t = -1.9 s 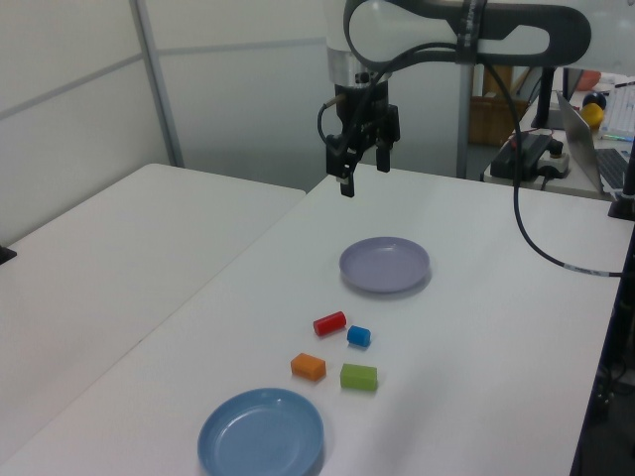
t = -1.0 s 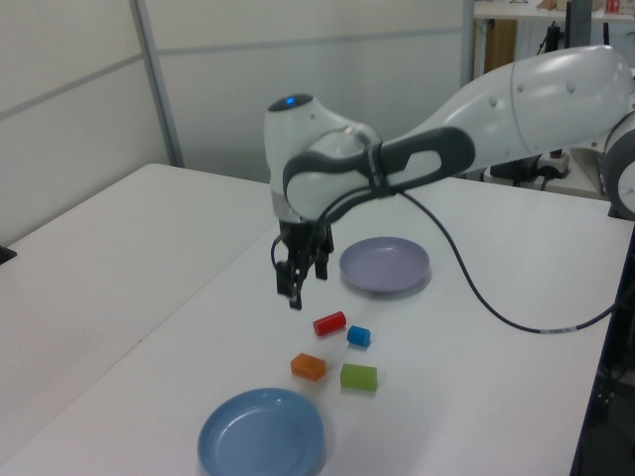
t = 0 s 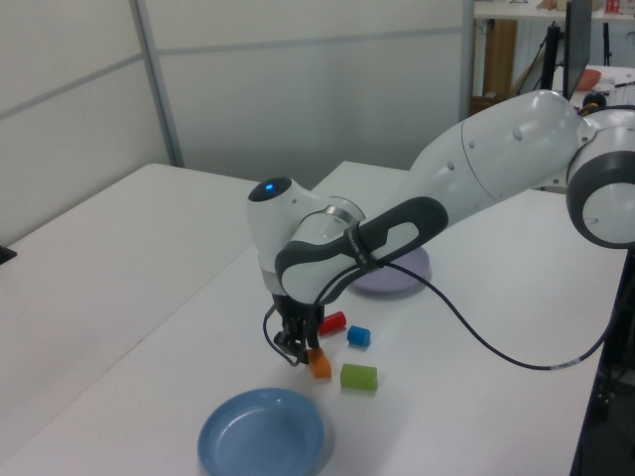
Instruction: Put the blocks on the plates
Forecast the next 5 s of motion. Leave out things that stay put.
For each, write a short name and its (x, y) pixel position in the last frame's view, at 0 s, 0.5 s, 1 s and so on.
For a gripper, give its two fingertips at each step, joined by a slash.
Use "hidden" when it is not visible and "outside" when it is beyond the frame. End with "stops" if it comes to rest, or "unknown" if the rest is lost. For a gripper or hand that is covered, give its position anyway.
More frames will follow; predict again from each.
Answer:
orange block: (319, 363) (321, 364) (323, 365) (322, 367) (322, 369) (322, 364) (314, 359) (286, 363) (267, 401) (258, 423) (258, 426)
gripper: (314, 348)/(304, 362) (319, 347)/(304, 370) (331, 329)/(309, 363) (331, 333)/(319, 370) (333, 339)/(323, 376) (333, 354)/(324, 374) (324, 354)/(316, 367) (294, 360)/(289, 374) (256, 389)/(250, 403) (273, 387)/(260, 423) (345, 312)/(340, 344)

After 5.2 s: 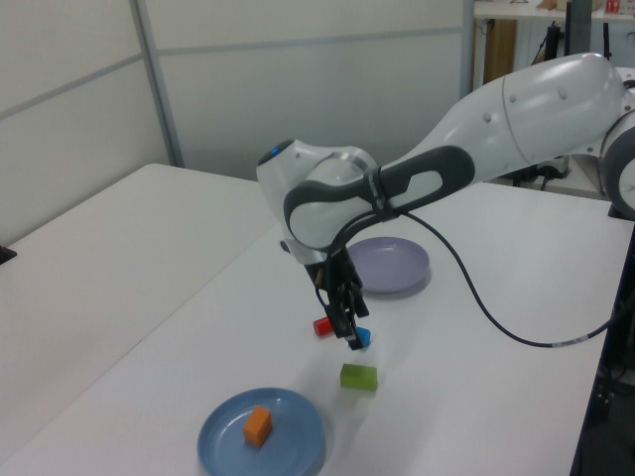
green block: (359, 377) (359, 377) (360, 371) (347, 370) (309, 384) (260, 443) (259, 448) stops
red cylinder block: (329, 323) (329, 323) (329, 323) (329, 323) (329, 323) hidden hidden (329, 323) (329, 324) (330, 326) (331, 297)
gripper: (364, 313)/(358, 344) (363, 348)/(360, 374) (363, 359)/(363, 373) (360, 355)/(360, 367) (312, 374)/(311, 389) (265, 424)/(261, 443) (269, 369)/(257, 411) (314, 291)/(313, 324) (328, 307)/(337, 334) (334, 317)/(338, 329) (336, 293)/(339, 303)

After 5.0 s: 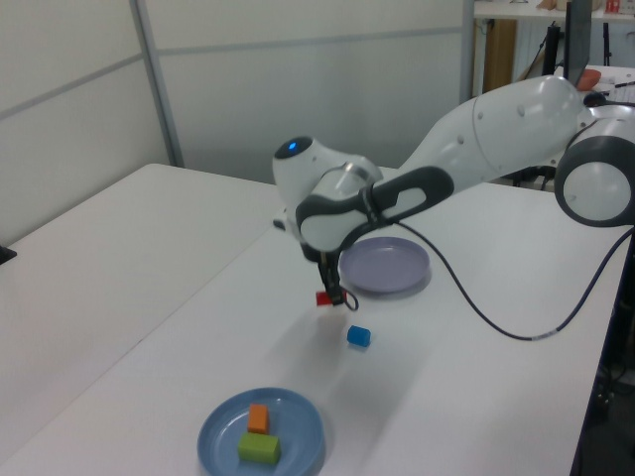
red cylinder block: (331, 297) (366, 261) (391, 261) stops
gripper: (336, 293)/(339, 303) (378, 243)/(379, 252) (395, 247)/(396, 259) (396, 245)/(395, 264) (380, 278)/(357, 296) (372, 319)/(351, 343) (369, 323)/(361, 333) (370, 296)/(362, 304) (382, 299)/(370, 317) (384, 296)/(366, 325) (379, 319)/(368, 341)

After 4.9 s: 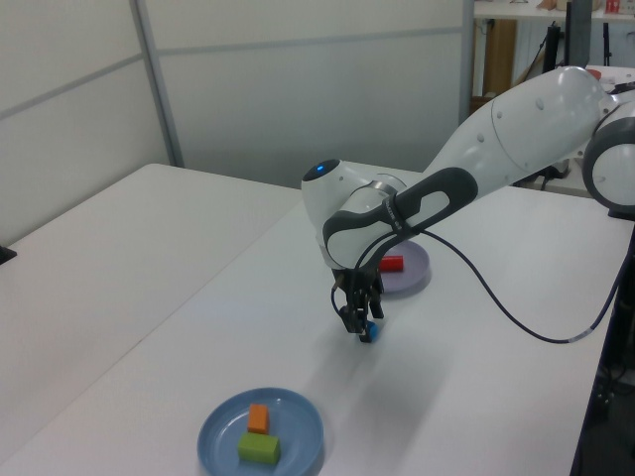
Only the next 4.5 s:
red cylinder block: (389, 263) (389, 263) (388, 262) (383, 259) (381, 252) stops
blue cylinder block: (367, 330) (367, 326) (378, 274) (390, 263) stops
gripper: (379, 316)/(367, 340) (376, 324)/(370, 336) (389, 261)/(382, 272) (397, 262)/(391, 272) (397, 257)/(385, 274) (354, 268)/(329, 294) (352, 243)/(325, 275) (365, 222)/(332, 254) (383, 200)/(353, 227) unknown

